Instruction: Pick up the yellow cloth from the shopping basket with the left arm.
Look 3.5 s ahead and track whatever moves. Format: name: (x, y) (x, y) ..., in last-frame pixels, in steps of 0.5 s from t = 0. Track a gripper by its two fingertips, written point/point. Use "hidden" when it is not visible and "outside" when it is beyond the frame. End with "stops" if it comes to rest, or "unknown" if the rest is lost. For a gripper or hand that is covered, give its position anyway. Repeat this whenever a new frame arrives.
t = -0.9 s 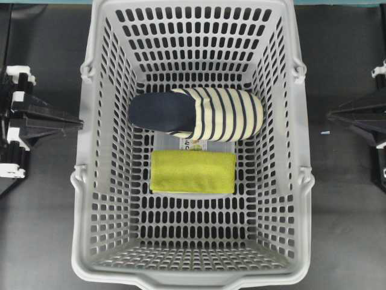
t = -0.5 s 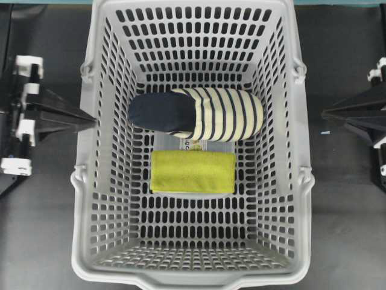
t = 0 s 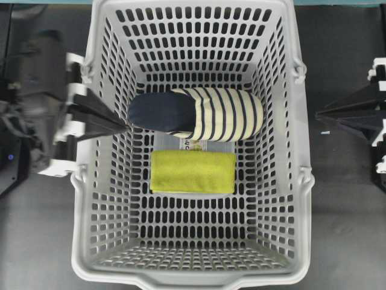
yellow cloth: (192, 172) (192, 172) (192, 172) (192, 172) (192, 173) (190, 165) (195, 148) (197, 142)
robot's left gripper: (142, 123)/(142, 127) (173, 130)/(173, 136) (200, 134)/(198, 180) (207, 152)/(204, 195) (194, 169)/(193, 188) (203, 160)/(202, 172) (210, 134)/(209, 148) (211, 130)/(210, 145)
robot's right gripper: (327, 116)/(327, 106) (331, 140)/(327, 91) (331, 140)/(327, 90) (332, 139)/(328, 89) (332, 140)/(328, 90) (333, 140)/(329, 91) (334, 140)/(330, 91) (337, 139)/(332, 90)

